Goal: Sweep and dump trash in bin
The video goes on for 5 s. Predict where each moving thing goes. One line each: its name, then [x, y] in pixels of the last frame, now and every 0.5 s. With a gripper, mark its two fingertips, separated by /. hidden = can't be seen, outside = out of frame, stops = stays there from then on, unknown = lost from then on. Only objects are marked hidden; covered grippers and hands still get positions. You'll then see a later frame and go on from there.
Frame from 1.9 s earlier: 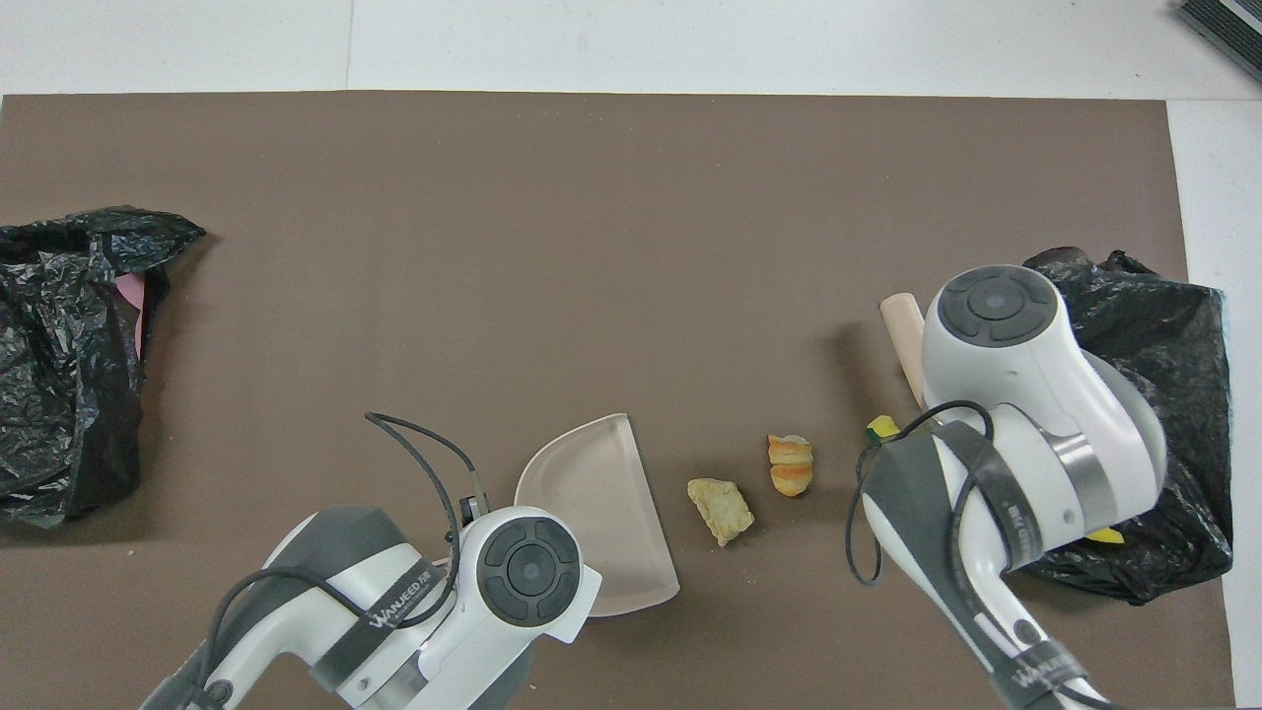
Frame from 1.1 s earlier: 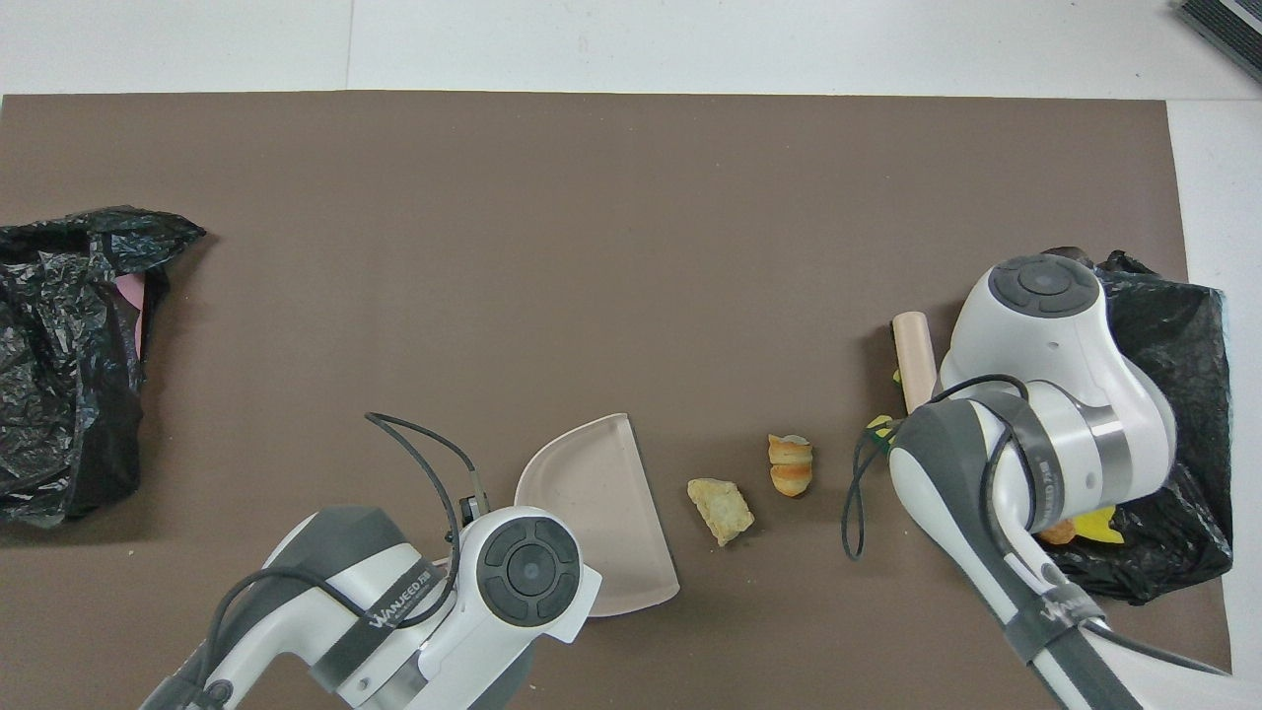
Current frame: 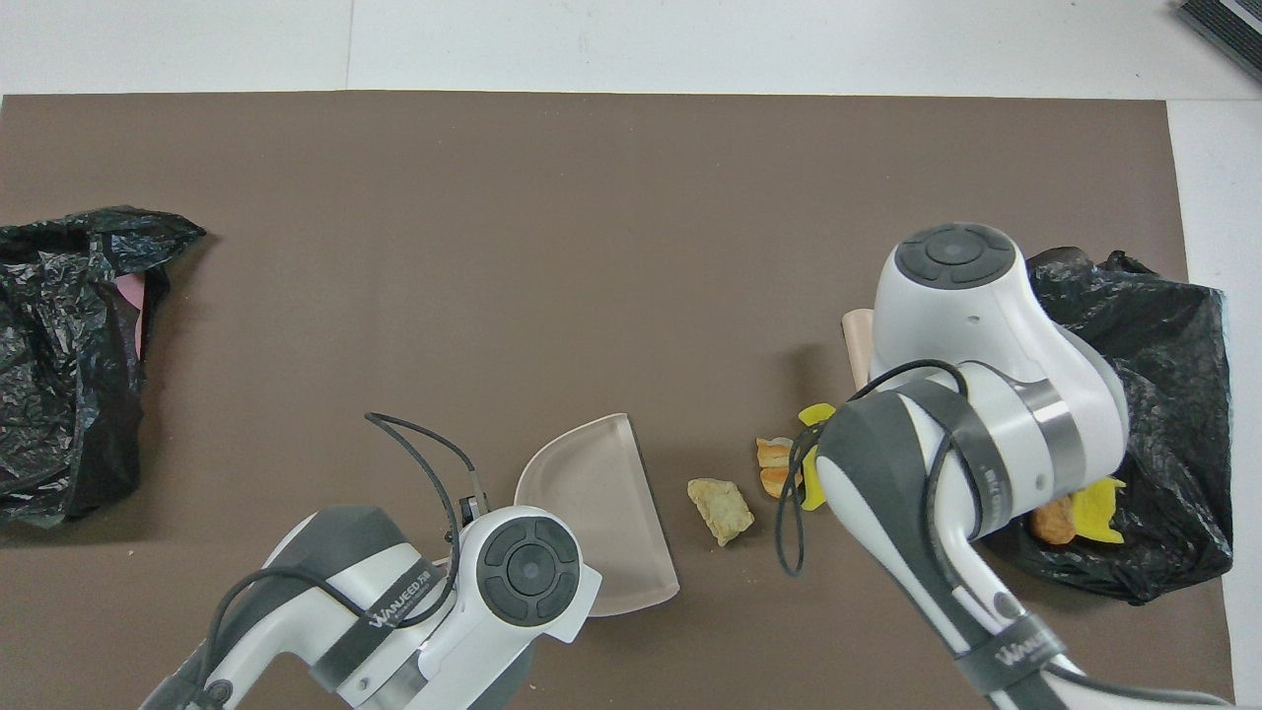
beige dustpan: [580, 523] [580, 522] [580, 517] [582, 513] [561, 491] [496, 417] [375, 347] [231, 328] [75, 338] [0, 345] [0, 351]
beige hand brush: [883, 434] [876, 445] [672, 522] [752, 486] [763, 500] [703, 522] [596, 565] [550, 590] stops
pale bread chunk: [720, 509] [710, 517] [639, 572] [649, 568] [630, 543] [563, 482] [449, 424] [304, 411] [138, 422] [25, 425] [0, 425]
small striped croissant: [779, 465] [758, 475] [609, 542] [611, 538] [593, 516] [530, 451] [418, 388] [275, 373] [109, 382] [10, 381] hidden
yellow sponge piece: [824, 424] [800, 428] [628, 459] [625, 456] [606, 432] [549, 360] [446, 290] [305, 269] [134, 274] [14, 280] [0, 290]
yellow sponge piece: [818, 473] [794, 478] [621, 509] [623, 505] [606, 479] [545, 412] [437, 347] [294, 329] [126, 337] [22, 337] hidden
robot's left gripper: [481, 570]/[474, 545] [481, 570]/[474, 545] [484, 568]/[477, 543] [489, 563]/[481, 538] [462, 527]/[454, 503] [397, 446]/[392, 419] [263, 365]/[262, 336] [92, 346]/[94, 316] outside outside outside
robot's right gripper: [918, 492]/[893, 495] [882, 535]/[861, 539] [700, 588]/[679, 592] [772, 548]/[748, 550] [790, 564]/[766, 567] [727, 583]/[705, 586] [607, 624]/[585, 625] [556, 669]/[534, 669] [567, 668]/[530, 668] [620, 594]/[556, 583] [815, 534]/[724, 516]

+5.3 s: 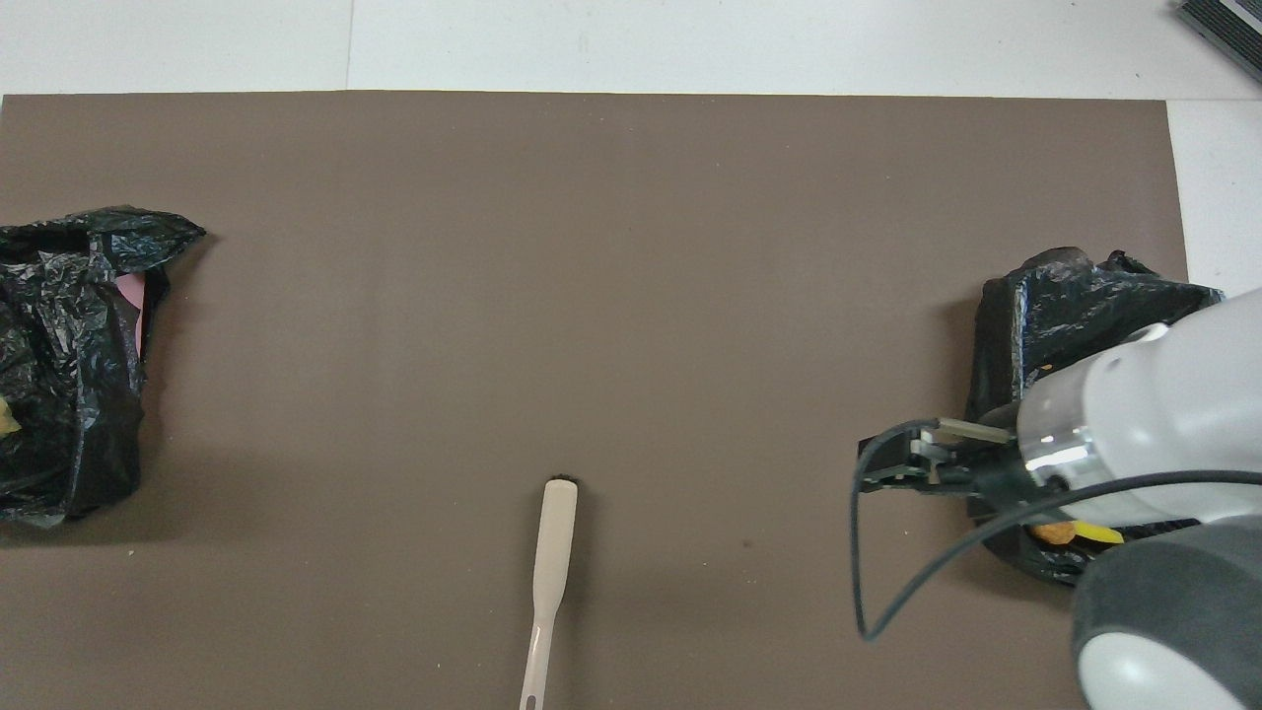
beige dustpan: hidden hidden hidden hidden [0, 391] [95, 380] [259, 362] [419, 337] [531, 328] [575, 336] [582, 337]
pale bread chunk: [0, 416] [3, 409] [6, 397] [3, 373] hidden hidden hidden [2, 363] stops
robot's left gripper: outside outside outside outside outside outside [172, 438]/[149, 417] [387, 424]/[361, 412] [525, 411]/[500, 406] [591, 402]/[552, 399] [531, 338]/[454, 337]
robot's right gripper: [975, 500]/[874, 477] [1104, 441]/[985, 426] [1153, 410]/[1030, 392] [1182, 412]/[1060, 400] [1186, 418]/[1064, 405] [1196, 417]/[1074, 405] [1201, 420]/[1079, 407] [1214, 429]/[1091, 413] [1217, 429]/[1094, 413] [1223, 433]/[1100, 416] [1242, 447]/[1118, 428]

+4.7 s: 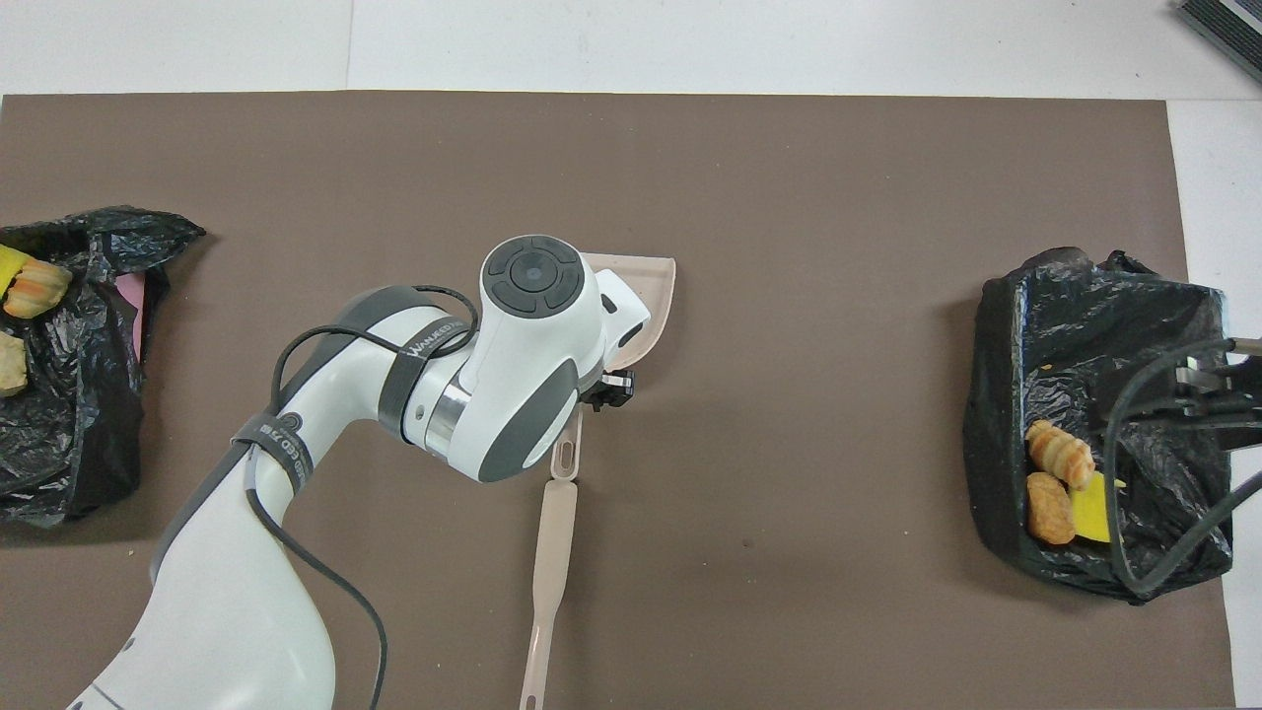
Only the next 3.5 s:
robot's left gripper: [593, 387]/[536, 384] [477, 315]/[401, 315] [346, 261]/[268, 264] [229, 235]/[137, 232] [128, 289]/[21, 289] [68, 326]/outside stops
robot's right gripper: [1224, 438]/[1101, 422] [1243, 447]/[1119, 428] [1244, 447]/[1120, 428] [1244, 451]/[1121, 431] [1249, 458]/[1126, 437] outside/[1145, 450] stops

